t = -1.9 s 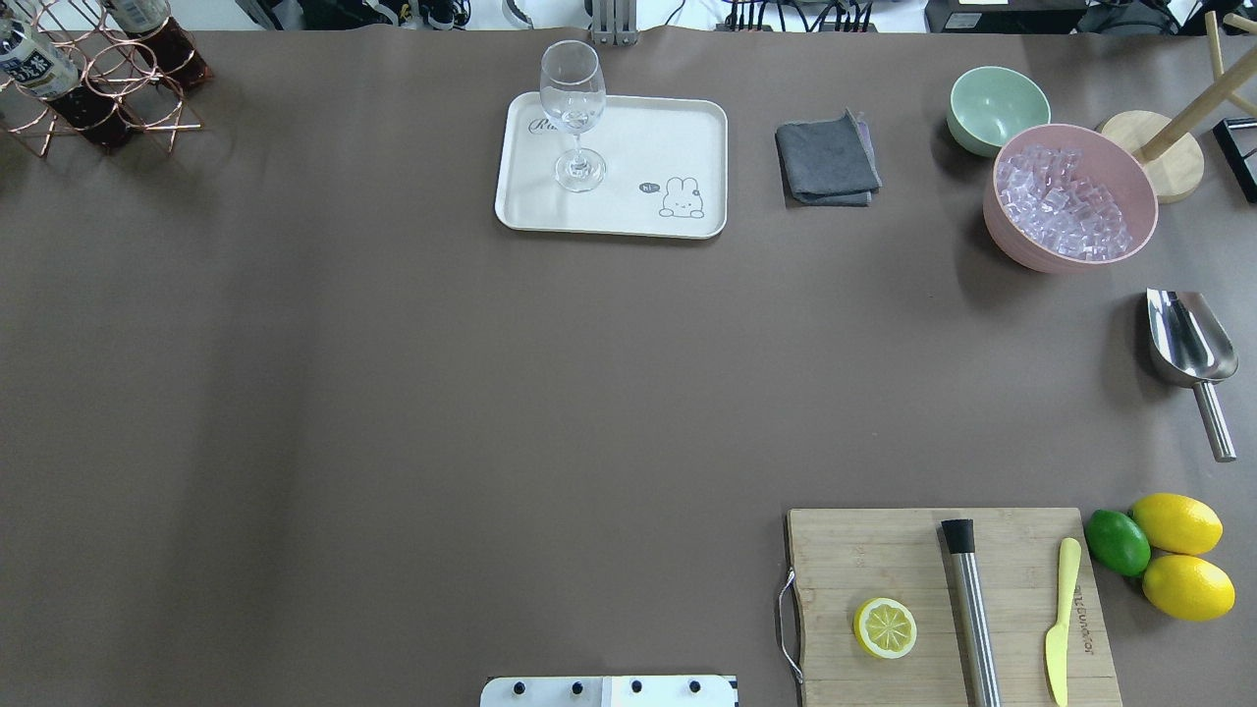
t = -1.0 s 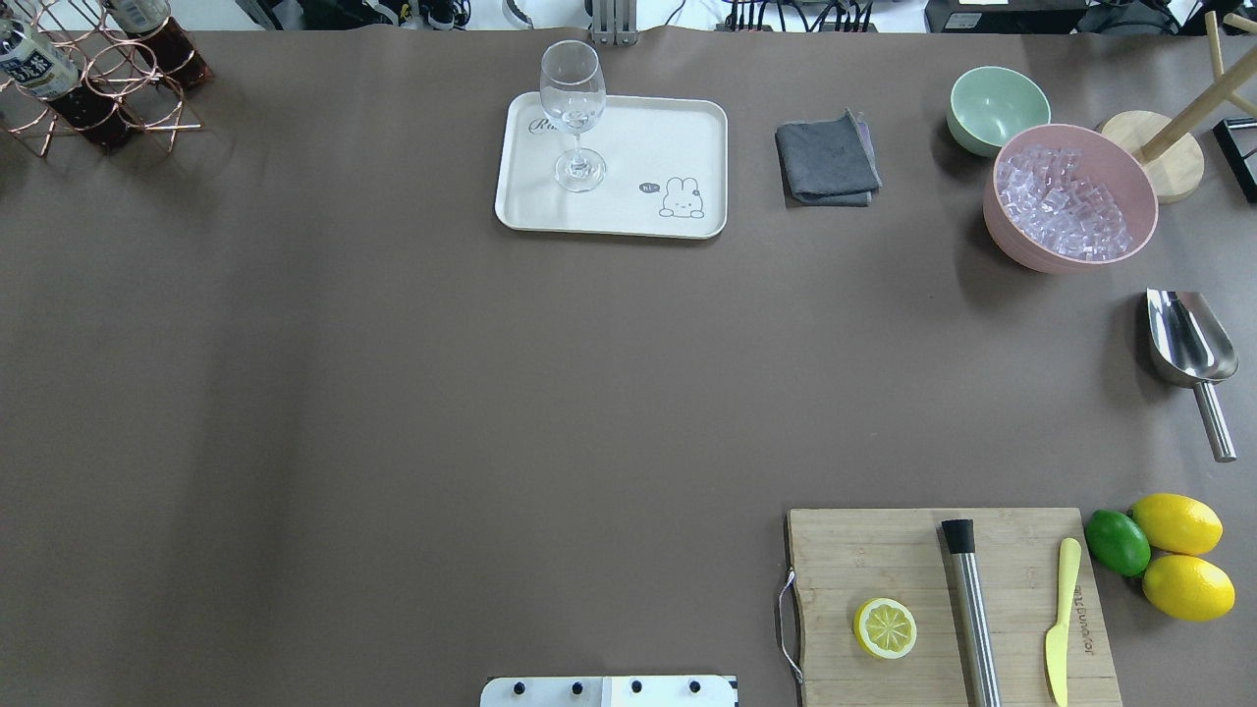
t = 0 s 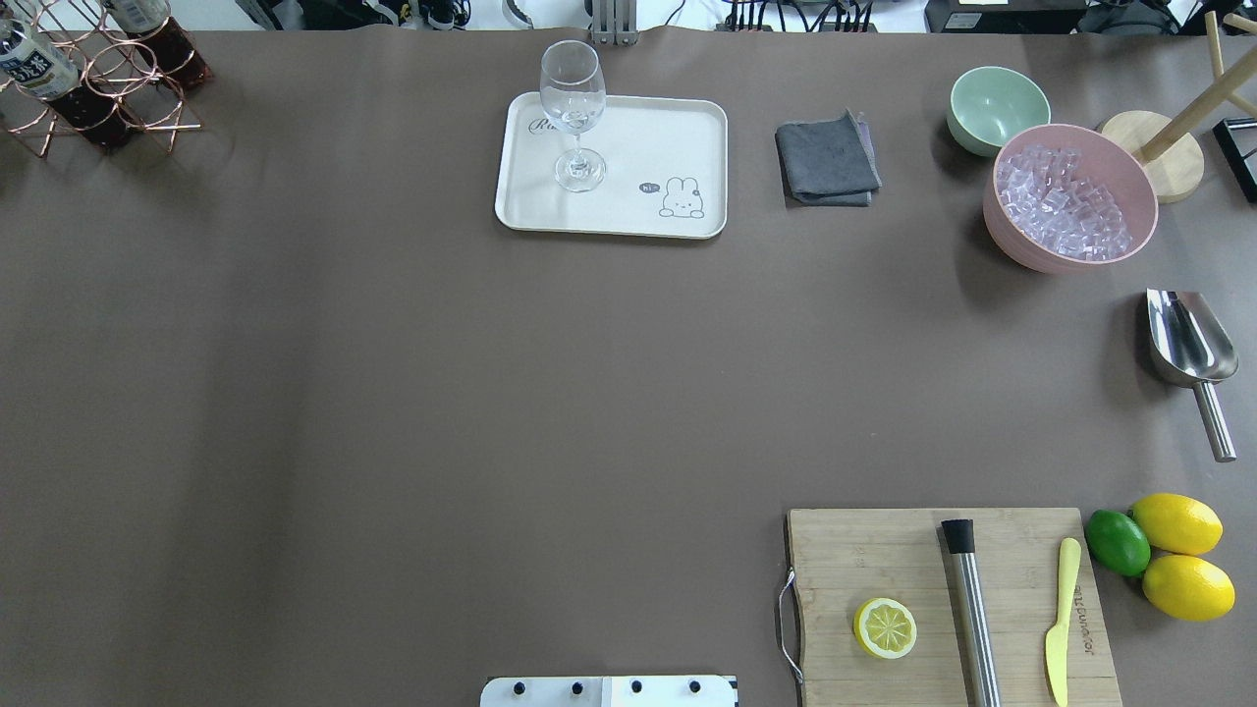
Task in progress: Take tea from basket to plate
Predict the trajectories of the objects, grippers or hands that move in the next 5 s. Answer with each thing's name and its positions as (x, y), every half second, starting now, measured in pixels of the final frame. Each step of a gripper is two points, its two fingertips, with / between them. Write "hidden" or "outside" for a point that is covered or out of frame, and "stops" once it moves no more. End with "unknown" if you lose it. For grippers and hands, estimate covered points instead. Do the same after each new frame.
robot's right gripper: outside outside outside (1224, 235)/outside (1029, 222)/(1071, 194) (951, 254)/(977, 205) (955, 271)/(965, 207) (914, 304)/(920, 228) (835, 294)/(839, 211) (818, 290)/(822, 204) (819, 285)/(823, 199)

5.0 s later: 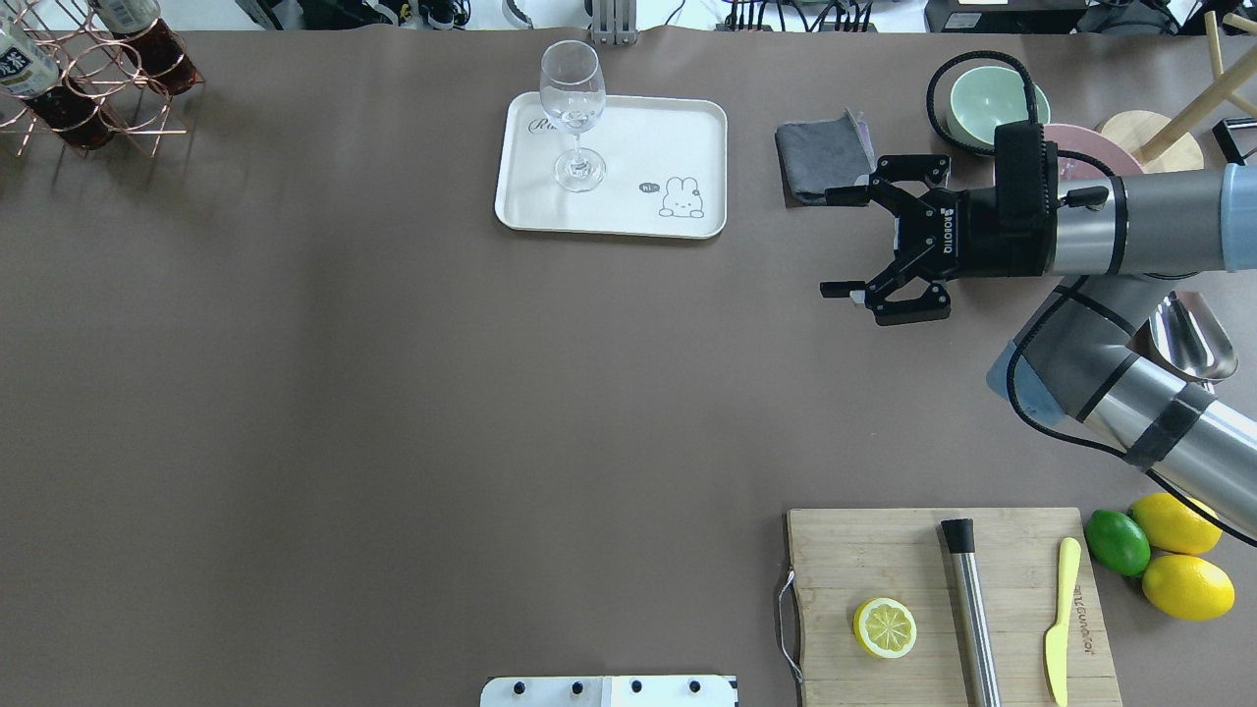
copper wire basket: (81, 73) (206, 159) (304, 225) (478, 369) (550, 424) (598, 401) (603, 397) (608, 393) stops
tea bottle with white cap: (143, 35) (281, 106) (390, 161) (568, 311) (637, 371) (675, 352) (678, 347) stops
tea bottle with white cap: (37, 79) (178, 172) (287, 242) (470, 396) (546, 454) (595, 427) (600, 424) stops
tea bottle with white cap: hidden hidden (210, 178) (399, 318) (444, 387) hidden hidden hidden hidden hidden hidden
robot's left gripper: outside outside (244, 81)/(237, 49) (469, 248)/(465, 217) (569, 248)/(565, 218) (592, 247)/(588, 218) (593, 240)/(589, 211) stops
robot's right gripper: (819, 285)/(823, 199) (827, 271)/(836, 184) (845, 270)/(855, 185) (860, 279)/(869, 195) (863, 282)/(871, 197) (858, 287)/(866, 203) (839, 309)/(844, 225) (794, 345)/(796, 260) (749, 340)/(753, 255) (706, 331)/(713, 250) (681, 333)/(690, 255)

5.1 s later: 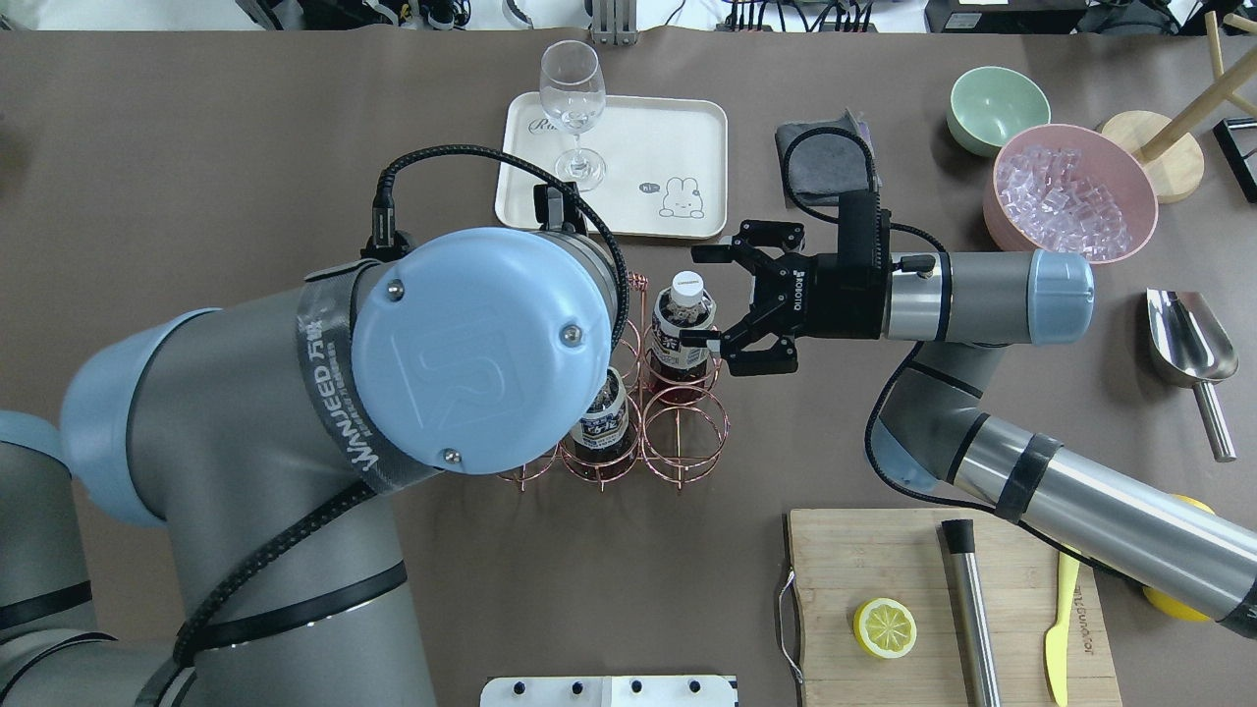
copper wire basket: (603, 387) (603, 388) (603, 388) (605, 387) (608, 384) (610, 381) (609, 367) (570, 339) (438, 287) (256, 164) (128, 121)
tea bottle with white cap: (680, 340) (680, 344) (680, 348) (680, 338) (682, 299) (697, 223) (743, 132) (758, 74) (715, 67) (693, 113) (690, 125)
tea bottle with white cap: (599, 414) (600, 415) (601, 416) (603, 415) (606, 414) (608, 412) (603, 397) (559, 365) (425, 311) (238, 181) (92, 133)
tea bottle with white cap: hidden hidden hidden hidden hidden hidden hidden hidden (351, 236) (185, 118) hidden
robot's left gripper: (585, 235)/(582, 207) (586, 237)/(582, 208) (586, 239)/(583, 210) (587, 239)/(583, 210) (585, 239)/(582, 210) (584, 240)/(580, 212) (565, 211)/(561, 181) (491, 166)/(487, 135) (323, 89)/(319, 57) outside outside
robot's right gripper: (675, 338)/(685, 259) (664, 342)/(673, 274) (660, 331)/(665, 290) (660, 318)/(664, 290) (659, 274)/(665, 245) (675, 178)/(683, 147) (749, 27)/(763, 0) outside outside (669, 53)/(688, 36) (667, 69)/(686, 52)

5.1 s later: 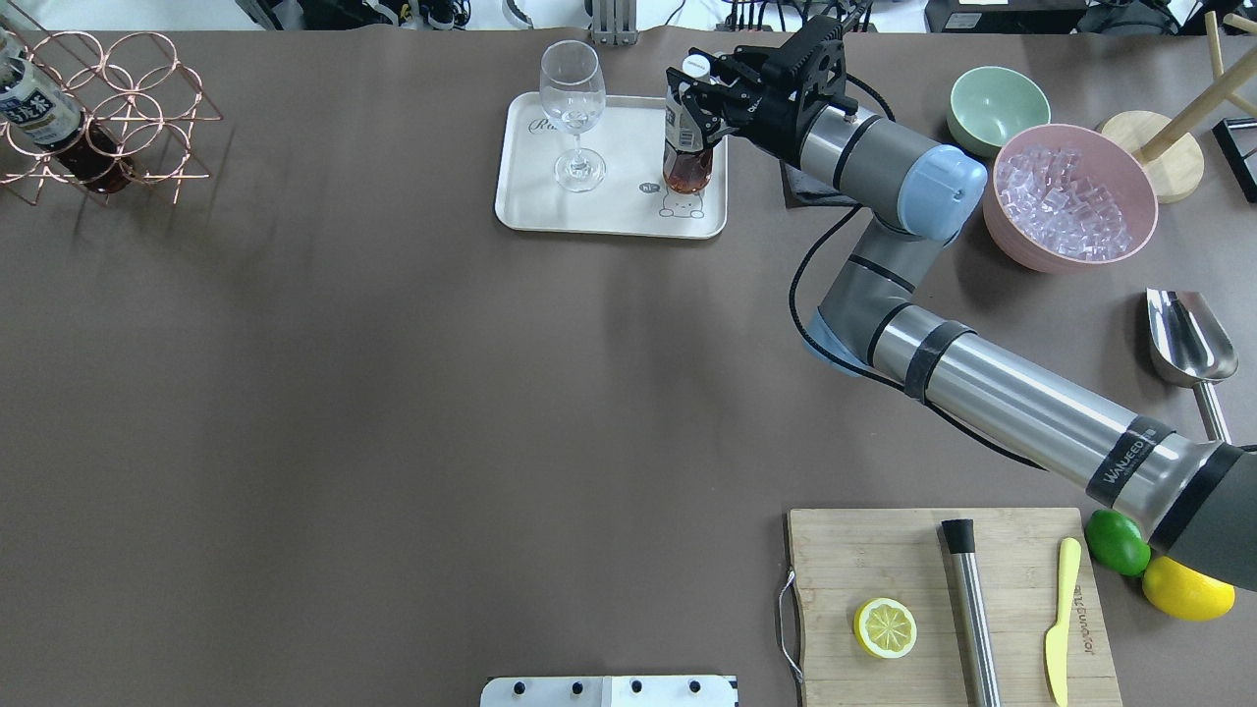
copper wire basket: (94, 110) (72, 137) stops
tea bottle with white cap: (53, 120) (33, 148) stops
robot's right gripper: (666, 70)/(685, 53) (655, 82)/(674, 65) (652, 85)/(672, 66) (647, 80)/(700, 32) (693, 14)/outside (778, 72)/(824, 35) (913, 201)/(972, 191) (1039, 297)/(1104, 312) (1177, 345)/(1244, 360) outside outside

